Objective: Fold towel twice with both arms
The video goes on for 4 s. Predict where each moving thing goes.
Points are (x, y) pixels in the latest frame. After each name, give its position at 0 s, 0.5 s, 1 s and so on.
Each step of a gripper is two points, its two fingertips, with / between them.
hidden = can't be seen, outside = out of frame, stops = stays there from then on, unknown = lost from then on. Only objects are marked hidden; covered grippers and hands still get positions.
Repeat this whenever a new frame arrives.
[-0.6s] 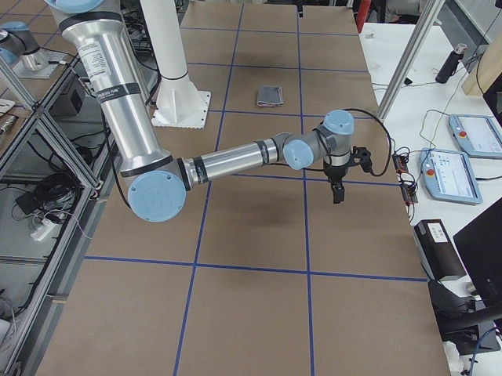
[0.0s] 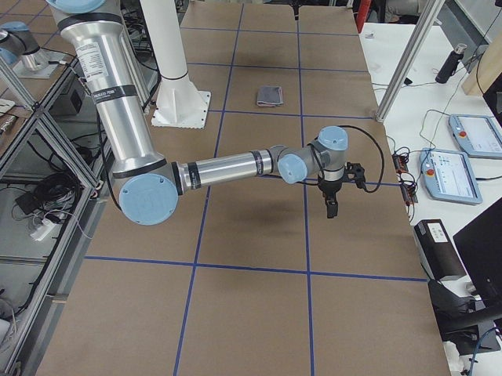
robot's left gripper: (295, 11)/(296, 19) outside/(291, 6) outside outside stops
robot's right gripper: (326, 196)/(330, 216) (324, 193)/(324, 217) (299, 217)/(299, 245) (284, 232)/(282, 260) (280, 236)/(279, 264) (281, 241)/(281, 270) (282, 246)/(283, 275) stops

